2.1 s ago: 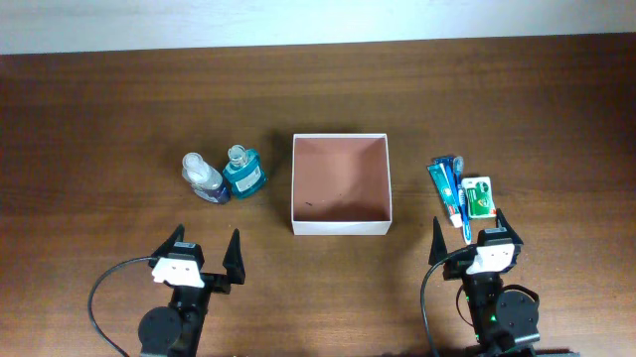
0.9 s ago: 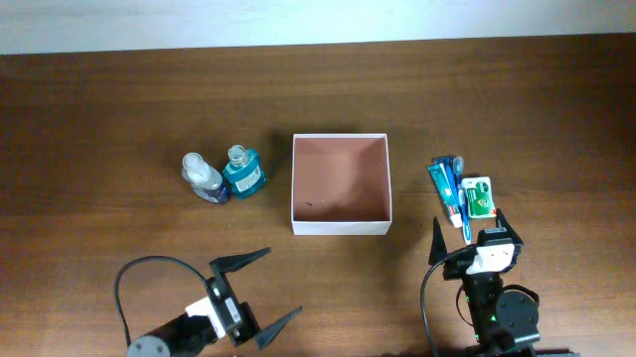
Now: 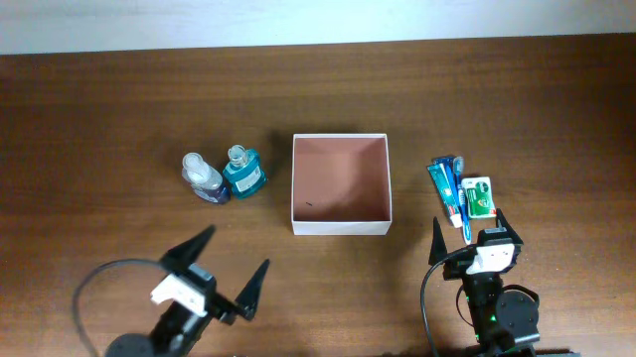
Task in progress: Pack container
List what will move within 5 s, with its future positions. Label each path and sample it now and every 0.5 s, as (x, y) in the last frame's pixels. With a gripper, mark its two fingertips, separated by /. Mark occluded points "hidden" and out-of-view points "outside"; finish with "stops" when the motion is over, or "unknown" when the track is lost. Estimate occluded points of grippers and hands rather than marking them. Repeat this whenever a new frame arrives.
robot's left gripper: (212, 225)/(263, 256) (178, 185)/(239, 218) (208, 155)/(256, 180) (214, 129)/(261, 155) (221, 135)/(264, 159) (223, 137)/(261, 159) (224, 140)/(264, 163) (229, 148)/(256, 164) (232, 151)/(252, 163) stops

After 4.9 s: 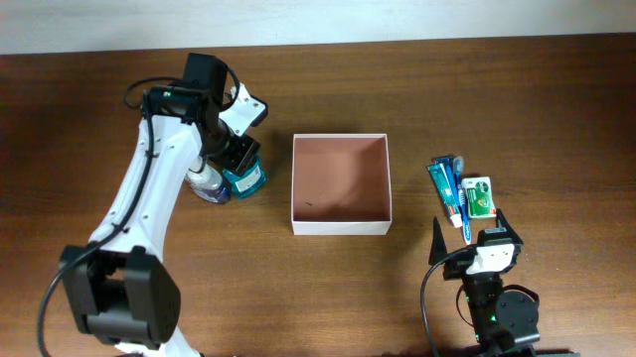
teal mouthwash bottle: (243, 173) (243, 173) (243, 173) (242, 173) (240, 130) (284, 123) (312, 129) (317, 135) (318, 143) (316, 143) (314, 147)
robot's left gripper: (229, 151)/(253, 164) (233, 155)/(251, 165) (233, 149)/(250, 159) (235, 154)/(247, 161) (232, 112)/(245, 120) (277, 98)/(287, 112) (311, 109)/(319, 124) (316, 110)/(323, 125) (321, 121)/(327, 135) stops

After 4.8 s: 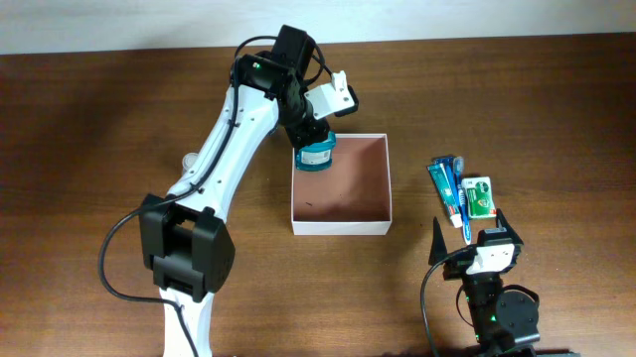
clear bottle with purple liquid: (206, 178) (206, 178) (206, 178) (206, 178) (206, 178) (206, 178) (206, 178) (206, 178) (205, 179) (204, 173) (202, 162)
robot's left gripper: (320, 125)/(325, 137) (313, 115)/(326, 142) (308, 97)/(329, 132) (183, 85)/(237, 99) (129, 123)/(184, 112) (166, 149)/(213, 135) (168, 161)/(204, 144) (180, 174)/(209, 155) (187, 175)/(207, 161) (191, 172)/(203, 164) (188, 155)/(203, 148)

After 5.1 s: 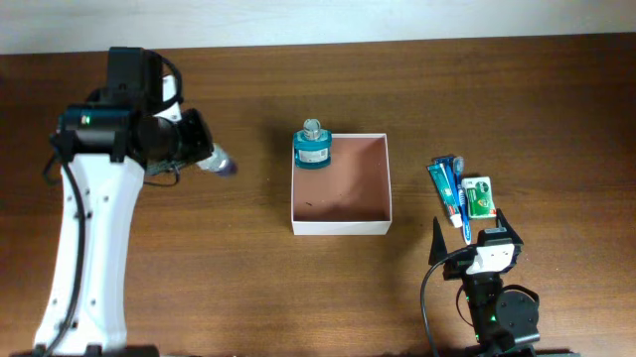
clear bottle with purple liquid: (212, 157) (286, 155) (291, 181) (296, 182) (306, 178) (309, 178) (307, 177) (304, 177) (301, 178) (299, 184) (304, 182)
white open box: (341, 183) (341, 183) (341, 183) (341, 183) (341, 183) (341, 183) (340, 184) (334, 187) (331, 189) stops
robot's left gripper: (196, 151)/(210, 145) (264, 144)/(280, 144) (288, 151)/(303, 156) (295, 149)/(309, 155) (308, 148)/(321, 155) (312, 145)/(325, 152) (311, 151)/(324, 157) (303, 148)/(316, 154) (301, 150)/(314, 156) (305, 156)/(316, 165) (312, 156)/(321, 167)

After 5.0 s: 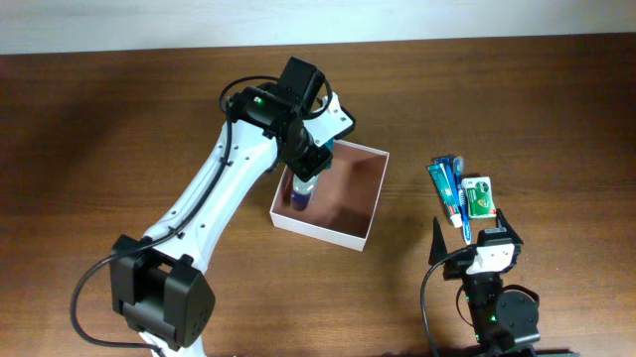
white open box: (330, 190) (330, 190) (330, 190) (330, 190) (330, 190) (330, 190) (330, 190) (330, 190) (334, 188) (340, 185) (343, 183)
robot's left gripper: (312, 156)/(321, 167) (315, 154)/(323, 164) (305, 151)/(314, 161) (300, 151)/(319, 171) (294, 129)/(318, 149) (228, 146)/(228, 146) (258, 201)/(258, 201) (269, 208)/(269, 208) (278, 218)/(278, 218) (291, 220)/(291, 220) (292, 219)/(292, 219)

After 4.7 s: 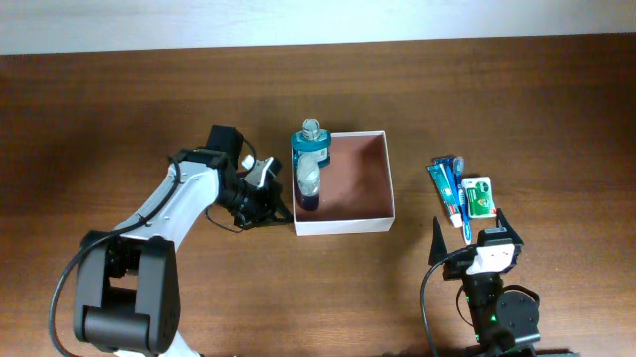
robot's left gripper: (293, 221)/(293, 221) (275, 216)/(284, 212) (203, 217)/(244, 203) (185, 217)/(228, 204) stops
robot's right gripper: (437, 219)/(490, 212) (437, 219)/(490, 212) (437, 219)/(490, 212) (437, 219)/(490, 212) (437, 219)/(490, 212) (437, 219)/(490, 212) (438, 223)/(490, 217) (455, 191)/(515, 186) (432, 195)/(483, 189) (458, 208)/(500, 215) (464, 195)/(506, 197)

